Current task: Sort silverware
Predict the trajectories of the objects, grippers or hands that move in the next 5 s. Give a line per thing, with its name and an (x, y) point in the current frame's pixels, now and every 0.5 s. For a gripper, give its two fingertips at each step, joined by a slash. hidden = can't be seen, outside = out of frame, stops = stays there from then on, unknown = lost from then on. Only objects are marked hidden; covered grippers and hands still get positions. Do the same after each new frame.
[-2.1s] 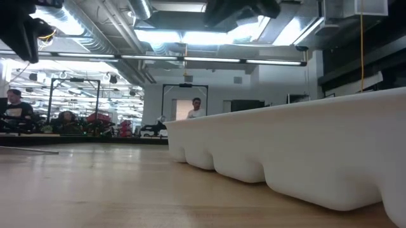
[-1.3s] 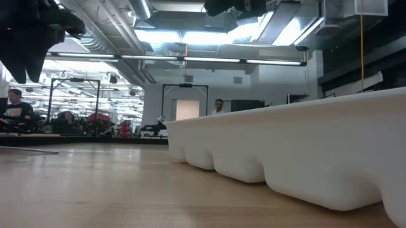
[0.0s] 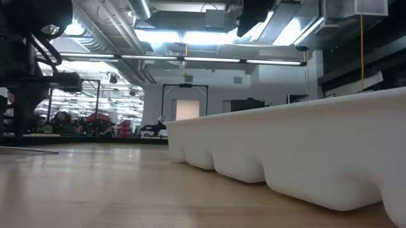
robot's left gripper: outside/(16, 139) (17, 140)/(32, 138) (20, 140)/(33, 138) (16, 142)/(30, 140) outside outside outside (7, 133)/(21, 132) outside/(5, 138) outside/(5, 150) outside/(10, 151)

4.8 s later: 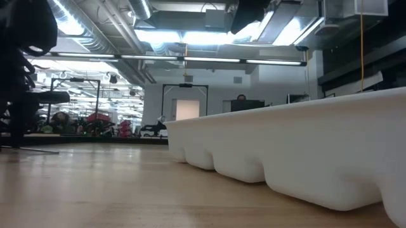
curved metal utensil: (14, 149) (10, 149) (80, 123) (161, 78) (192, 84) (224, 90) hidden hidden hidden hidden hidden
robot's left gripper: outside/(12, 149) (3, 154)/(4, 153) (78, 128)/(78, 127) (161, 78)/(161, 78) (214, 78)/(214, 77) (226, 77)/(226, 77) (228, 107)/(229, 103) (224, 111)/(233, 96) (249, 69)/(256, 49) (186, 63)/(199, 44) outside
robot's right gripper: (233, 31)/(234, 33) (233, 31)/(234, 33) (233, 31)/(234, 33) (233, 31)/(234, 33) (233, 31)/(234, 33) (233, 31)/(234, 33) (233, 31)/(234, 33) (233, 31)/(234, 33) (233, 31)/(234, 33) (237, 23)/(237, 26) outside

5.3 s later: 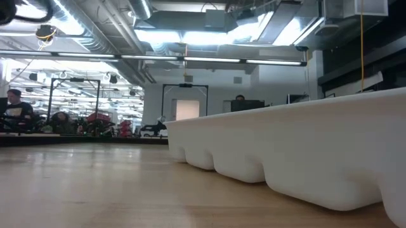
metal table knife: hidden hidden hidden hidden hidden hidden (14, 155) (33, 151) (52, 147) (83, 135) (164, 87)
robot's left gripper: outside outside outside outside outside outside outside (43, 152)/(47, 151) (89, 143)/(93, 141) (111, 129)/(115, 127) (175, 65)/(178, 61)

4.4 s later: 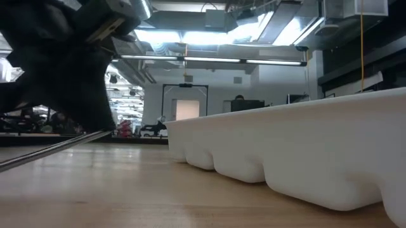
metal table knife: (67, 144) (147, 97) (228, 49) hidden hidden hidden hidden hidden hidden hidden hidden
robot's left gripper: (106, 134)/(110, 131) (154, 81)/(157, 77) (235, 41)/(237, 38) (264, 57)/(266, 54) (267, 94)/(270, 92) (268, 117)/(270, 116) (227, 22)/(229, 19) (105, 6)/(107, 3) outside outside outside
robot's right gripper: outside outside outside outside outside outside (363, 15)/(358, 20) (331, 40)/(329, 44) (315, 65)/(314, 68) stops

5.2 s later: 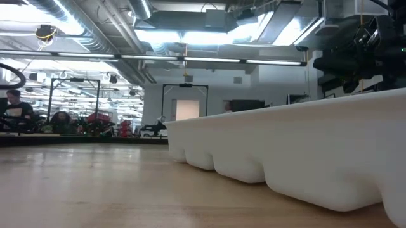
metal fork: hidden hidden hidden (203, 37) (242, 56) (252, 50) (254, 48) (258, 50) (262, 52) (268, 54) (264, 65)
robot's left gripper: outside outside (17, 59)/(18, 59) (185, 32)/(185, 32) (235, 55)/(235, 55) (235, 52)/(235, 52) (242, 54)/(242, 54) (275, 73)/(275, 73) (266, 80)/(266, 80) (260, 58)/(260, 58) (258, 74)/(258, 74)

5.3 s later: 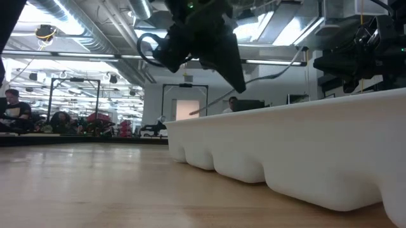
metal fork: (250, 82) (268, 84) (259, 100) (257, 110) (273, 80) (267, 81) (272, 81) (274, 85) (269, 93) (268, 95) (266, 96)
robot's left gripper: (243, 89)/(243, 89) (255, 93)/(255, 93) (248, 107)/(248, 107) (247, 116)/(247, 116) (265, 83)/(265, 83) (256, 85)/(256, 85) (267, 83)/(267, 83) (266, 88)/(266, 88) (259, 98)/(259, 98) (255, 102)/(255, 102) (256, 101)/(256, 102)

